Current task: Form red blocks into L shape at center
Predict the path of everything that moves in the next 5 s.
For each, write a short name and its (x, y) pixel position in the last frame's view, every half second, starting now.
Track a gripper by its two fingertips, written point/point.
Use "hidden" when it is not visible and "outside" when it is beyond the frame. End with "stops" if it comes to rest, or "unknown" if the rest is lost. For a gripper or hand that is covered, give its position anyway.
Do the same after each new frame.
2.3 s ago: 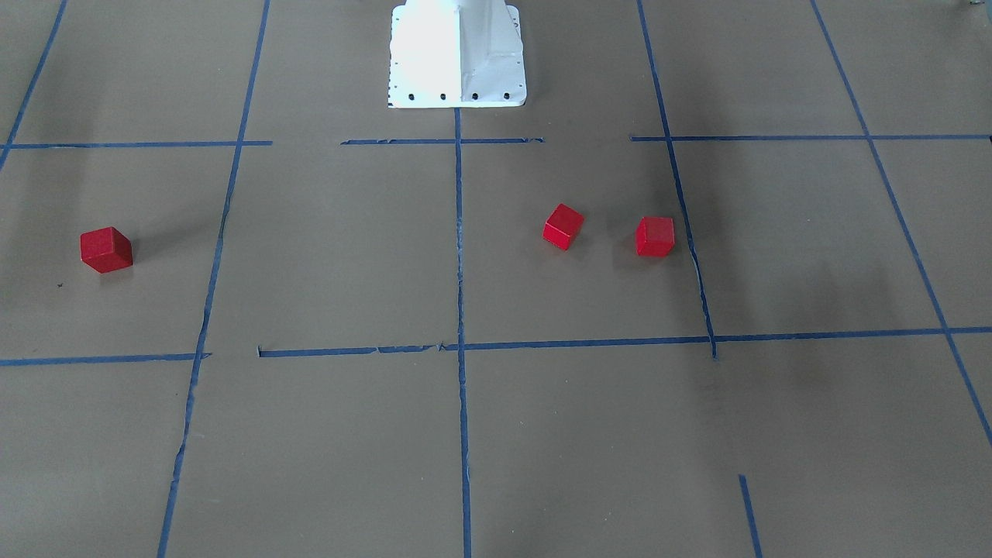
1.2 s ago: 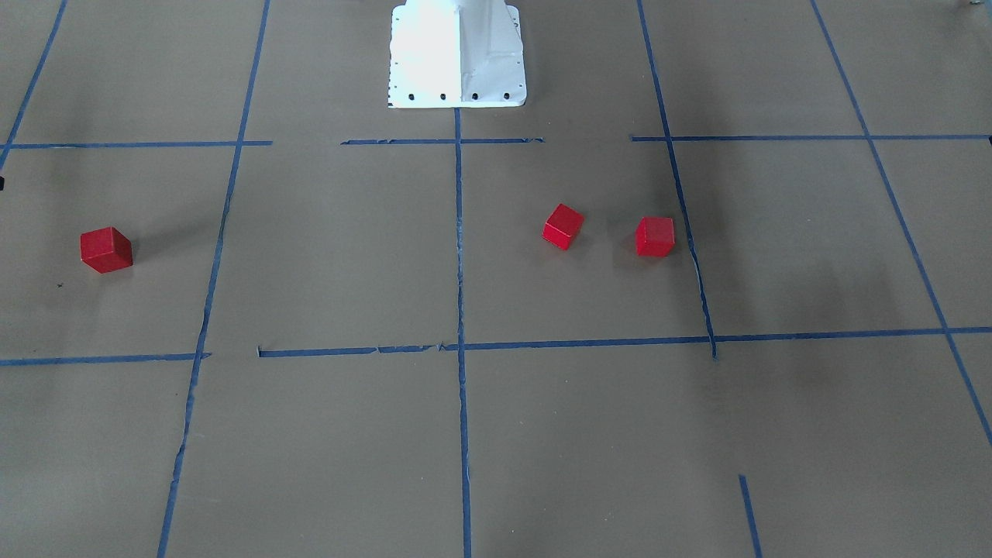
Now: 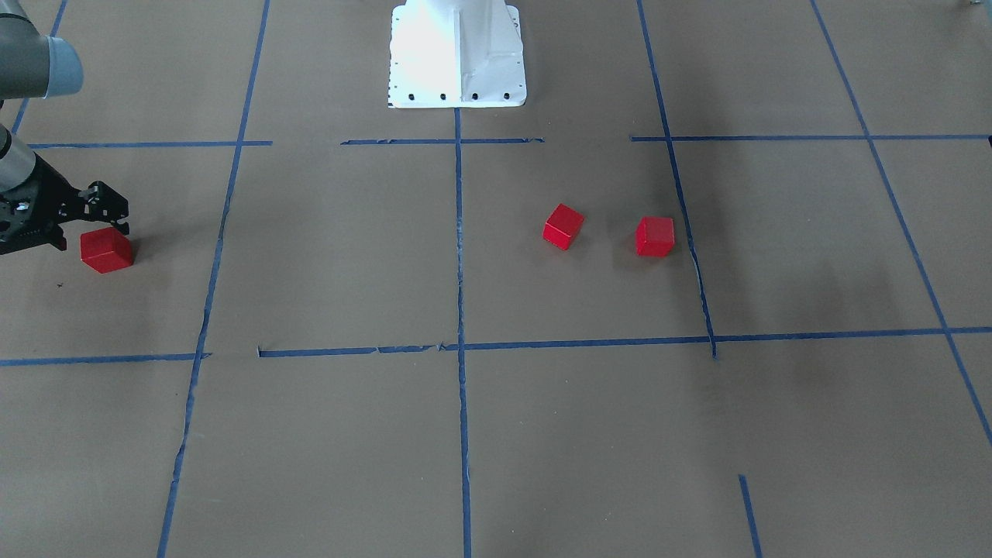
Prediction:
red cube: (105, 250) (109, 247) (113, 245) (156, 241) (281, 234) (410, 230) (458, 226) stops
robot's right gripper: (127, 233)/(69, 247) (134, 247)/(77, 261) (132, 251)/(92, 261) (156, 239)/(122, 249) (300, 236)/(266, 242) (449, 239)/(417, 240) (486, 229)/(455, 228) (480, 229)/(450, 229) (475, 228)/(445, 228) (475, 227)/(445, 227) (485, 223)/(439, 224)

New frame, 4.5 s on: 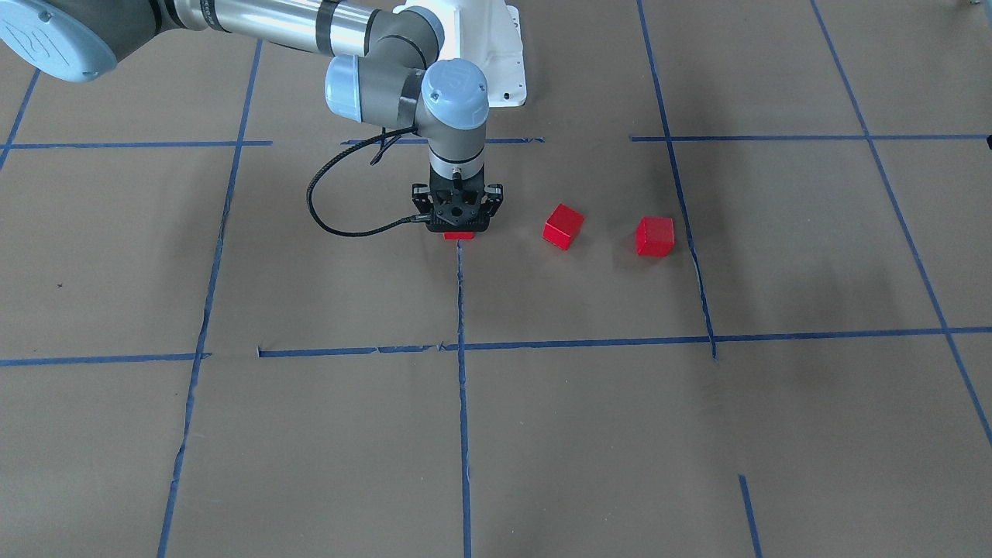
robot's left gripper: outside outside outside/(988, 144) outside/(984, 148) outside outside (960, 198)/(900, 168) (794, 212)/(738, 181) (631, 215)/(577, 193) (592, 233)/(541, 215) (587, 234)/(538, 217)
robot's right gripper: (476, 227)/(445, 227) (486, 223)/(439, 223) (485, 232)/(428, 234) (336, 267)/(269, 276) (95, 260)/(14, 284) outside outside stops

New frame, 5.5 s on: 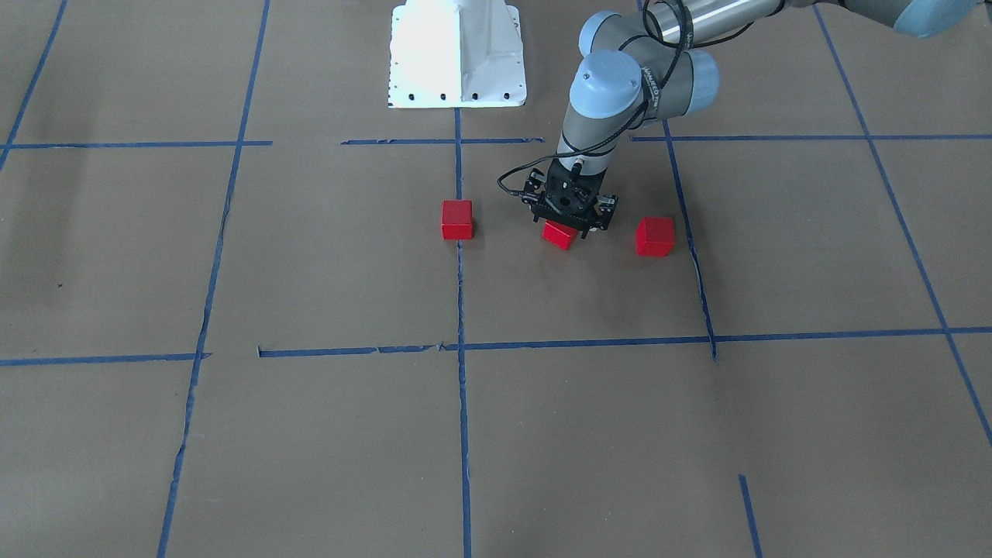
red cube: (563, 226) (557, 226) (540, 235) (524, 245) hidden hidden hidden hidden hidden hidden hidden
robot's left gripper: (583, 236)/(538, 221) (575, 238)/(538, 225) (560, 245)/(527, 238) (535, 261)/(504, 260) (503, 260)/(470, 263) (473, 256)/(441, 261) stops

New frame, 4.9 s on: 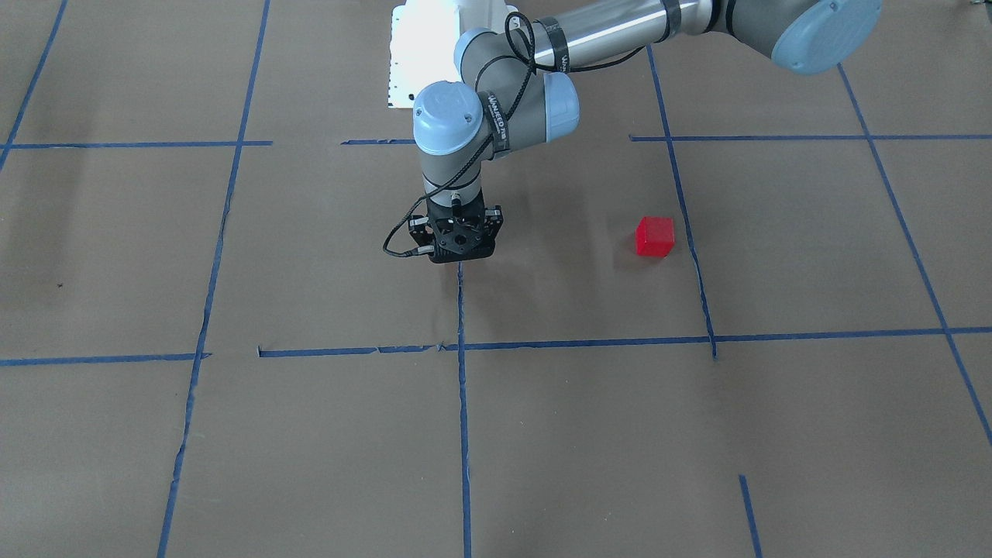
robot's left gripper: (474, 253)/(443, 256) (476, 253)/(445, 257) (476, 253)/(446, 257) (483, 253)/(432, 257) (510, 251)/(455, 251) (613, 234)/(557, 229) (679, 234)/(625, 230) (687, 241)/(634, 237) (690, 246)/(638, 243) (692, 250)/(640, 249) (681, 245)/(630, 244)

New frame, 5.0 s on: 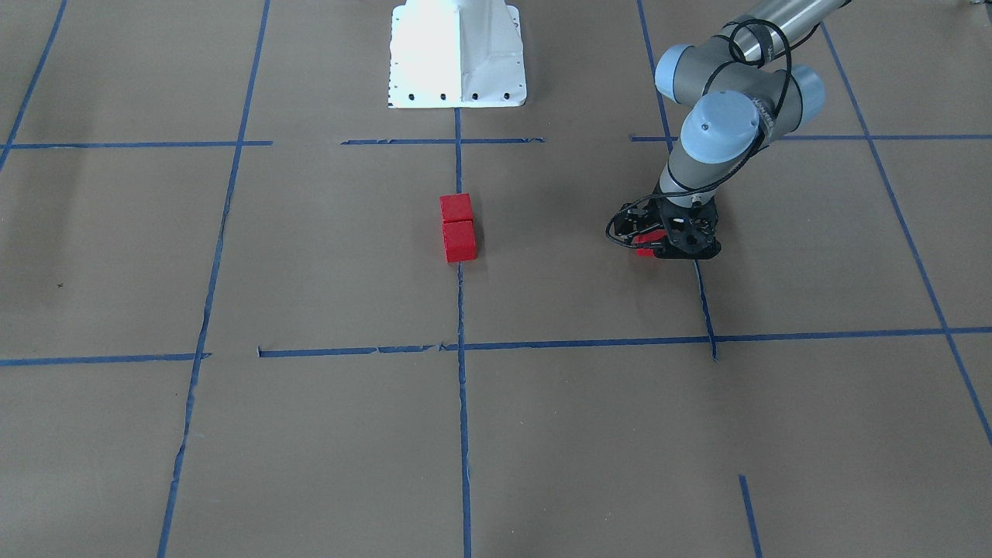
red cube: (651, 237) (639, 237) (605, 240) (569, 237) (539, 230) (524, 231) (509, 233) (498, 234) (494, 236) stops
robot's left gripper: (679, 244)/(629, 244) (662, 242)/(624, 243) (621, 244)/(591, 247) (568, 239)/(544, 253) (544, 225)/(537, 250) (520, 214)/(524, 240) (498, 224)/(503, 249) (496, 230)/(501, 255) (490, 235)/(495, 261) (489, 234)/(493, 259) (486, 229)/(490, 255)

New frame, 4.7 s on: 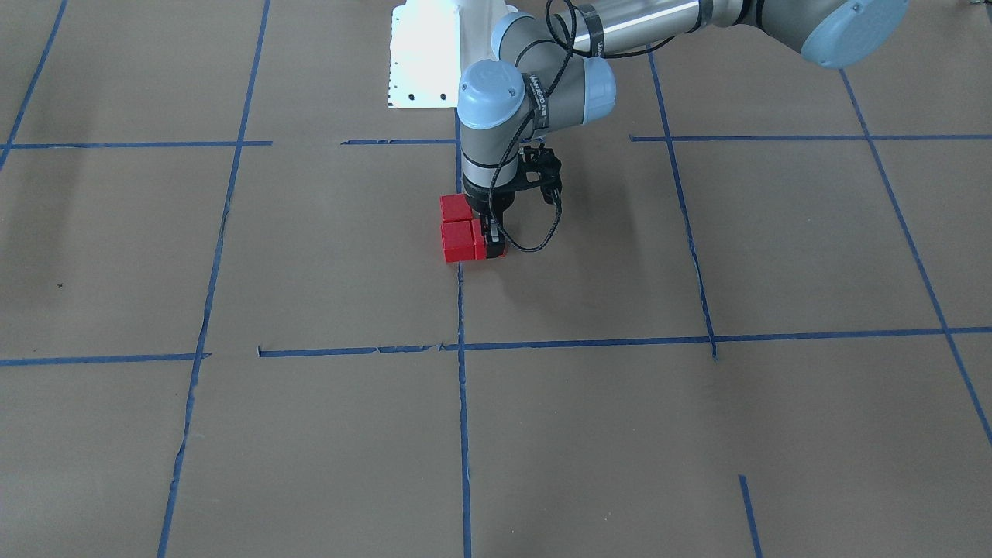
robot's left gripper: (488, 233)/(492, 258) (486, 229)/(490, 254) (489, 221)/(493, 264) (506, 209)/(507, 257) (581, 194)/(563, 239) (698, 210)/(655, 237) (875, 231)/(814, 237) outside/(952, 210) outside/(981, 182) stops

